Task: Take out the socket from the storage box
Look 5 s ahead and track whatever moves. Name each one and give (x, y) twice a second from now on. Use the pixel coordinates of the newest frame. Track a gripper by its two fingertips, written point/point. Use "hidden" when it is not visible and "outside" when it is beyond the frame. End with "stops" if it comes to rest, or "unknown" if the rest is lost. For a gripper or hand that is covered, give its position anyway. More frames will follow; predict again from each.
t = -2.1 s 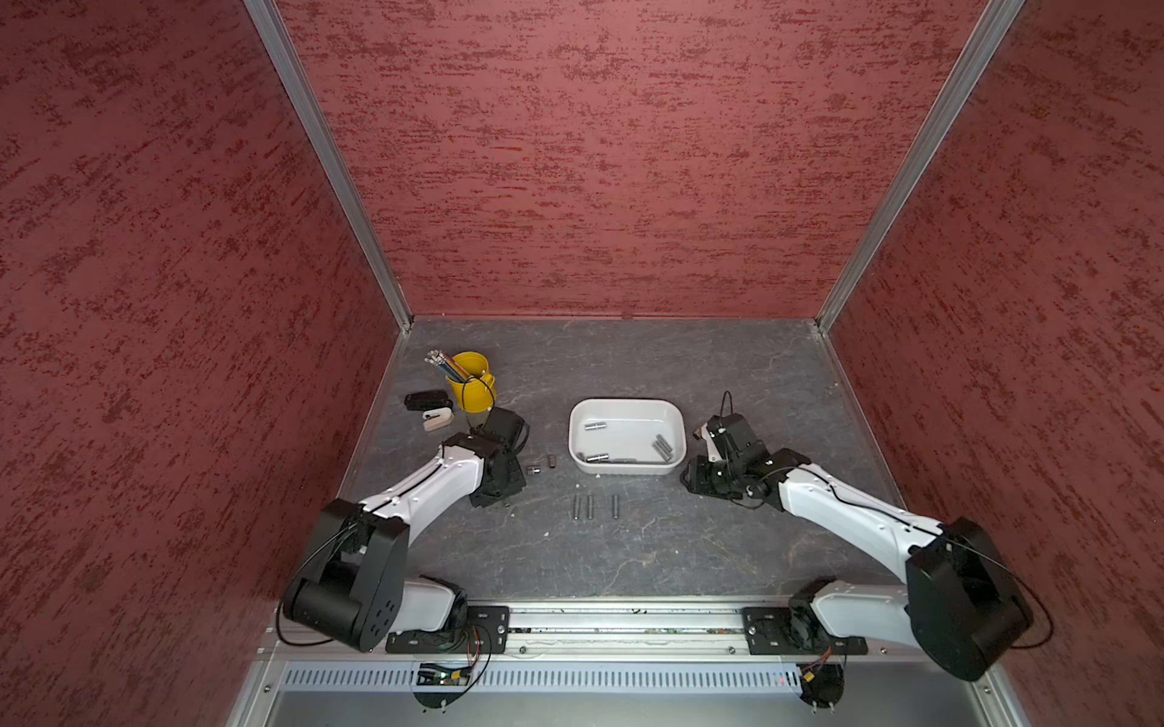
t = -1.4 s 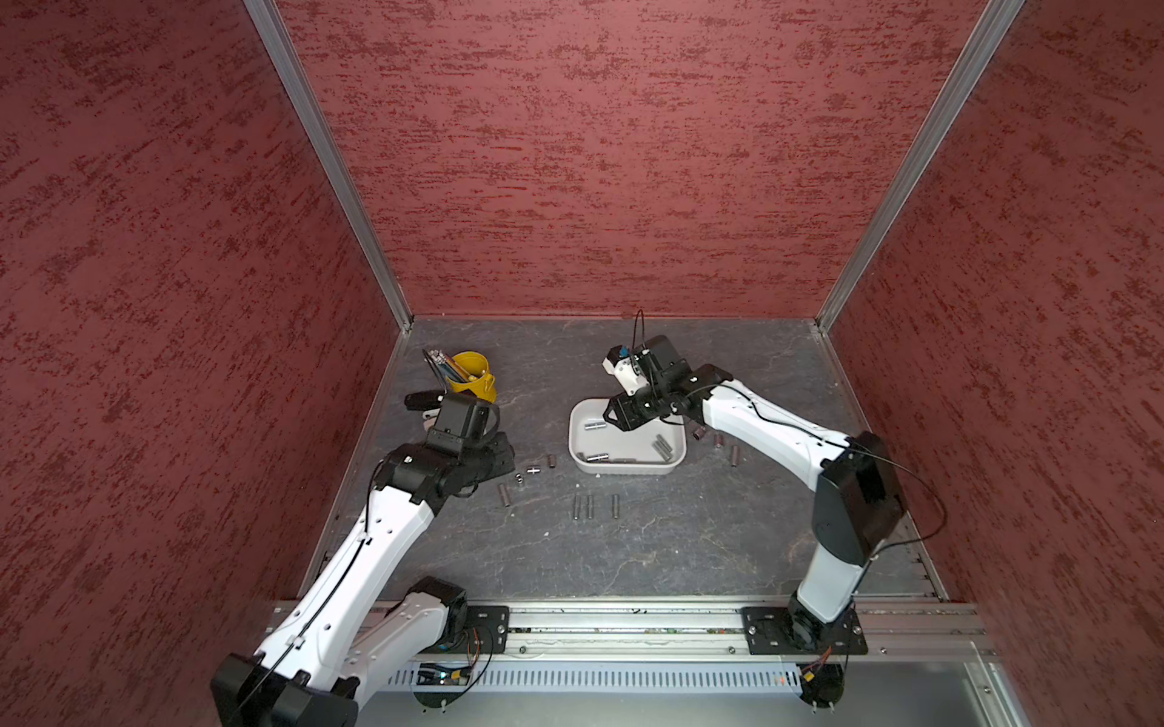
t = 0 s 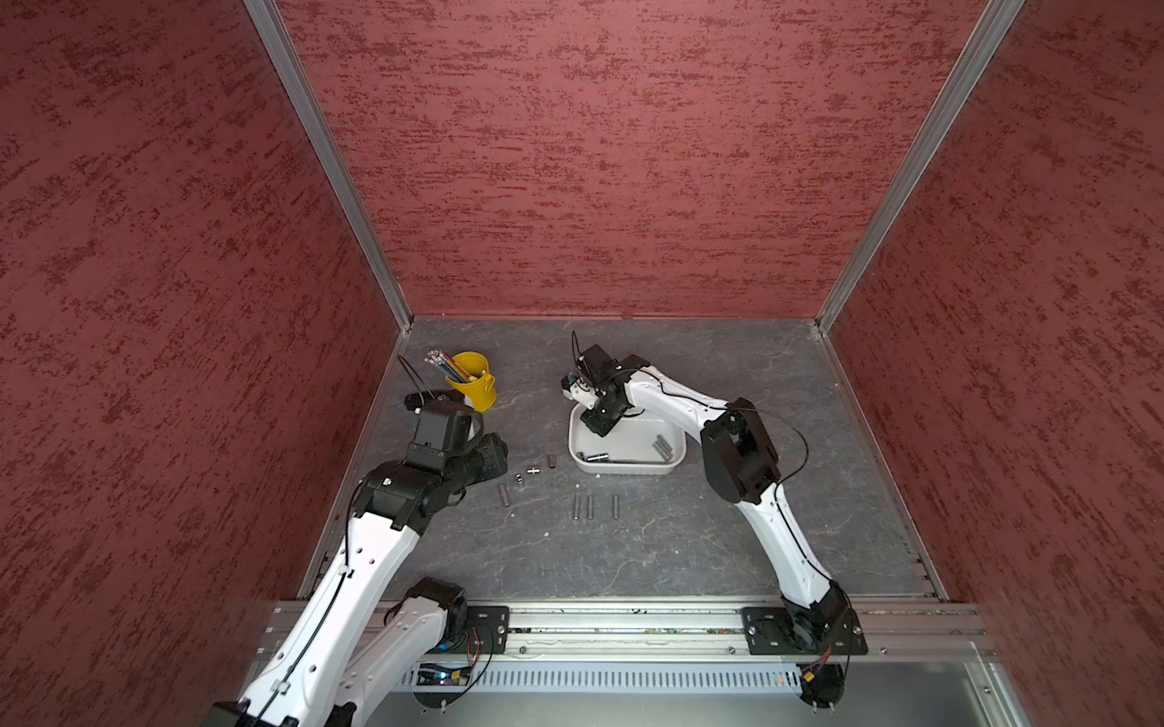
robot's right gripper: (596, 428)/(600, 423) (604, 419)/(608, 416) (699, 425)/(704, 425) (750, 471)/(756, 474) (747, 470)/(753, 473) (743, 468)/(756, 473) (747, 455)/(763, 462) (693, 416)/(711, 420) (677, 431)/(688, 433) (677, 436)/(681, 436) (676, 438)/(678, 438)

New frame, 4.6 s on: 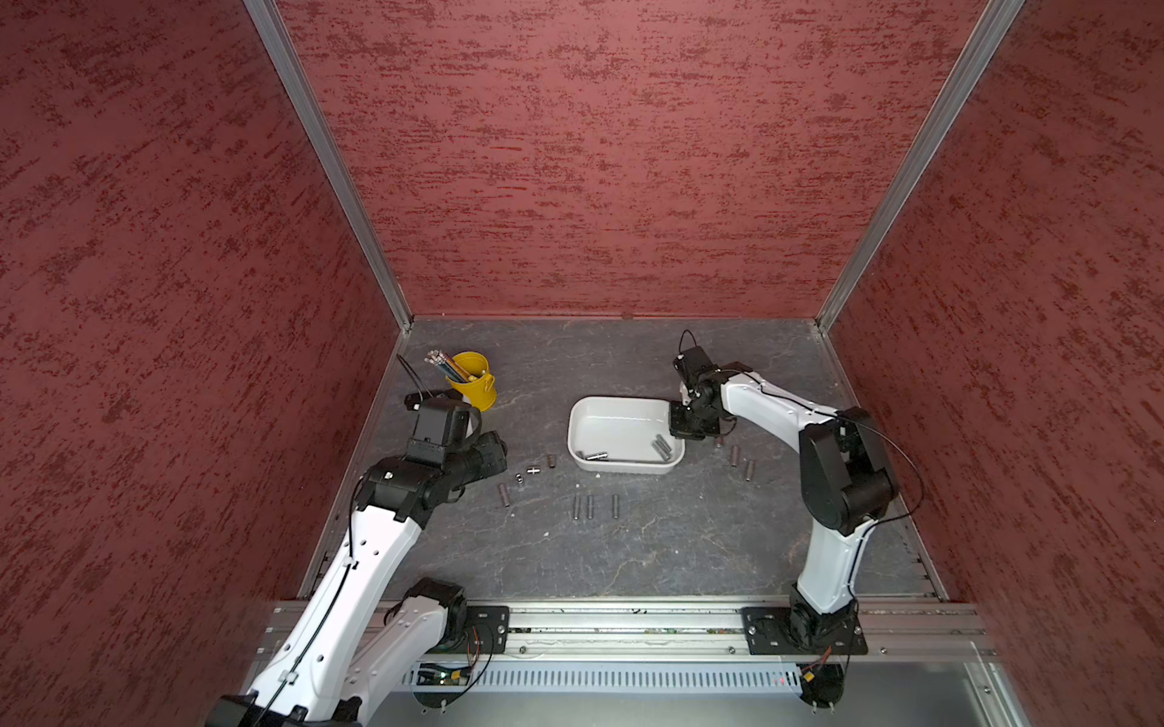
long metal socket: (660, 449) (657, 449) (657, 450) (650, 441) (648, 430) (648, 420) (649, 420) (648, 424) (648, 427) (648, 427) hidden
long metal socket: (598, 456) (595, 455) (607, 436) (613, 432) (615, 423) stops
long metal socket: (664, 443) (661, 445) (659, 444) (653, 436) (649, 425) (649, 415) (649, 416) (648, 416) (648, 418) hidden hidden
short metal socket: (587, 456) (584, 456) (588, 448) (590, 437) (588, 427) stops
robot's right gripper: (677, 436)/(680, 437) (674, 437)/(676, 438) (670, 443)/(673, 443) (672, 445)/(674, 446) (675, 430)/(677, 430) (674, 422)/(676, 423) (673, 424)/(678, 425) (671, 424)/(681, 426) (663, 403)/(678, 401) (638, 427)/(654, 418) (640, 434)/(654, 425)

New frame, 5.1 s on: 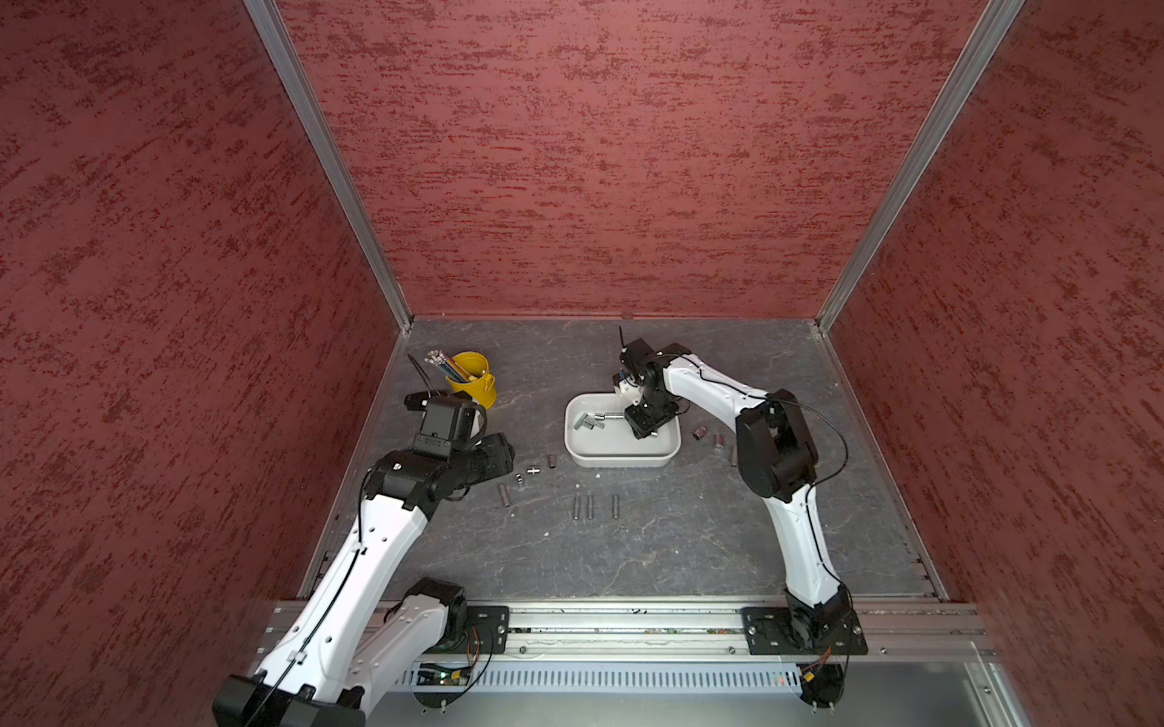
robot's left gripper: (487, 461)/(513, 452) (487, 461)/(513, 453) (487, 461)/(513, 453) (488, 461)/(514, 453) (489, 462)/(516, 454) (489, 462)/(516, 454) (489, 462)/(516, 454) (489, 462)/(516, 454) (548, 431)/(574, 433) (617, 402)/(635, 412) (615, 409)/(628, 422)
robot's right gripper: (640, 435)/(654, 425) (643, 431)/(648, 427) (641, 420)/(647, 417) (670, 425)/(678, 426) (762, 476)/(771, 480) (763, 480)/(771, 484) (760, 478)/(772, 485) (759, 477)/(775, 485) (763, 451)/(780, 460) (747, 478)/(763, 486) (742, 473)/(757, 481)

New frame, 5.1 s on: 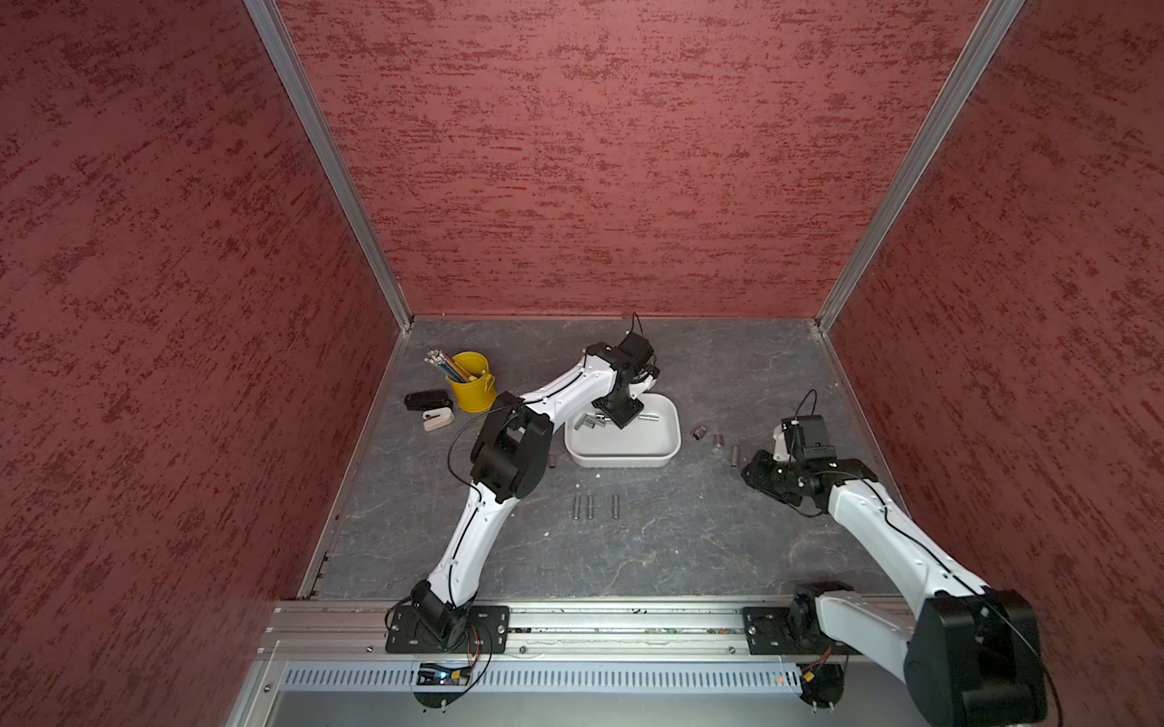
robot's left gripper: (615, 411)/(627, 423) (614, 416)/(625, 427) (618, 421)/(623, 425) (600, 405)/(606, 408) (499, 496)/(507, 493) (487, 507)/(494, 503) (484, 509)/(496, 502) (482, 509)/(498, 501) (491, 466)/(509, 457) stops
robot's right gripper: (741, 474)/(757, 481) (739, 474)/(754, 481) (738, 474)/(753, 481) (738, 474)/(752, 481) (736, 475)/(750, 482) (735, 475)/(749, 482) (735, 475)/(749, 482) (734, 476)/(748, 483) (690, 419)/(703, 420) (640, 421)/(651, 415) (642, 417)/(652, 411)

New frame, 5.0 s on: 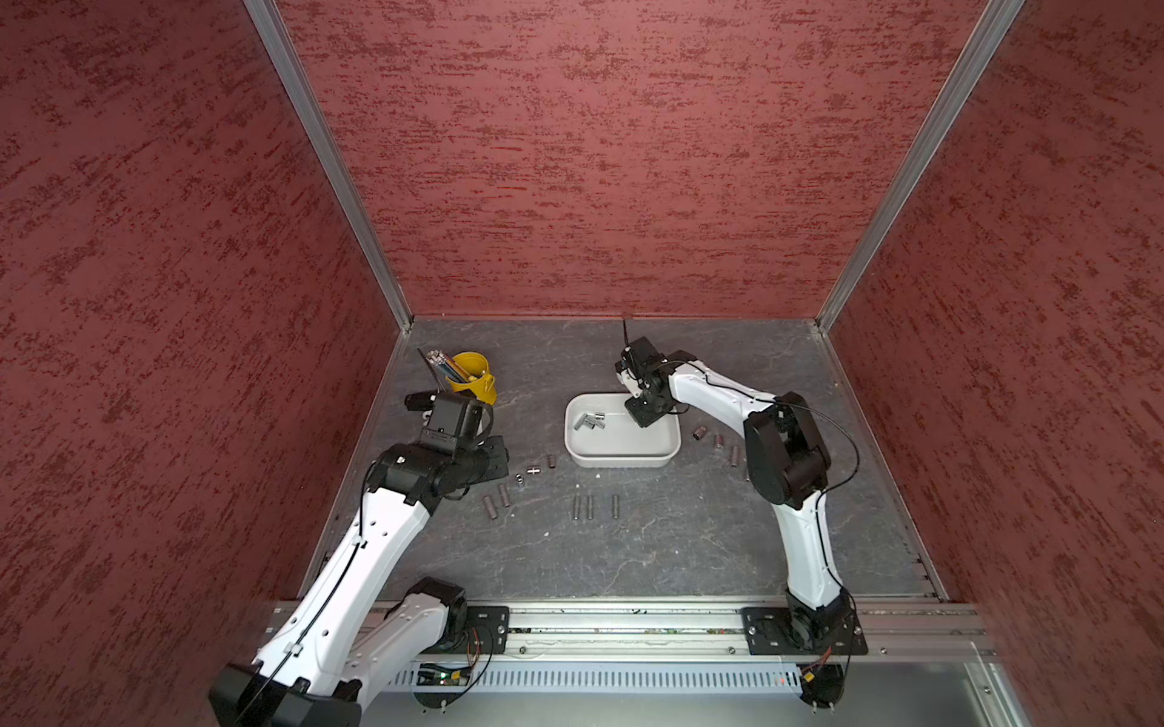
robot's left gripper: (485, 461)/(507, 455) (485, 461)/(508, 456) (486, 461)/(509, 456) (487, 461)/(510, 456) (487, 461)/(510, 456) (487, 461)/(510, 456) (487, 461)/(510, 456) (495, 459)/(518, 454) (583, 417)/(603, 417) (584, 420)/(599, 417) (580, 422)/(593, 418)
robot's right gripper: (643, 417)/(652, 411) (646, 422)/(655, 416) (645, 424)/(649, 423) (648, 451)/(652, 452) (634, 507)/(638, 508) (628, 507)/(634, 508) (625, 507)/(636, 508) (626, 494)/(640, 495) (693, 475)/(707, 477) stops

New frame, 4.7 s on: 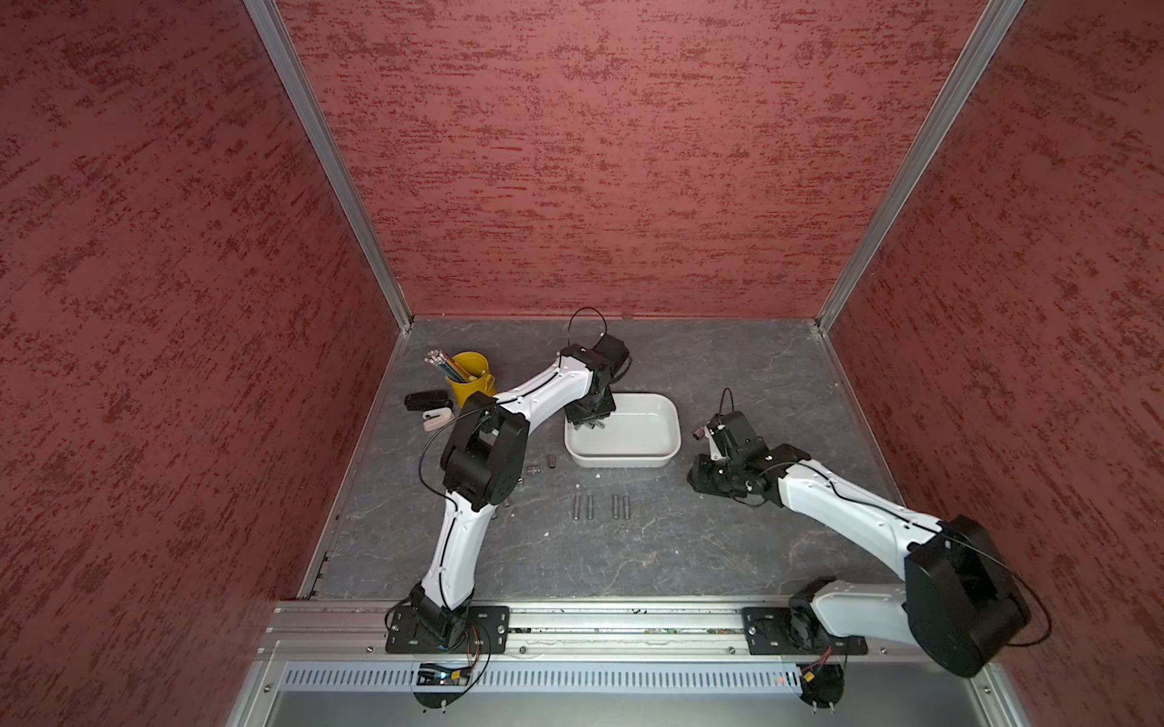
robot's left gripper: (581, 418)/(595, 415) (581, 422)/(594, 418) (585, 423)/(594, 419) (584, 427)/(592, 425) (587, 429)/(593, 427) (591, 425)/(598, 423) (552, 430)/(560, 428) (473, 502)/(480, 498) (468, 517)/(474, 512) (467, 518)/(478, 510) (468, 509)/(482, 499)

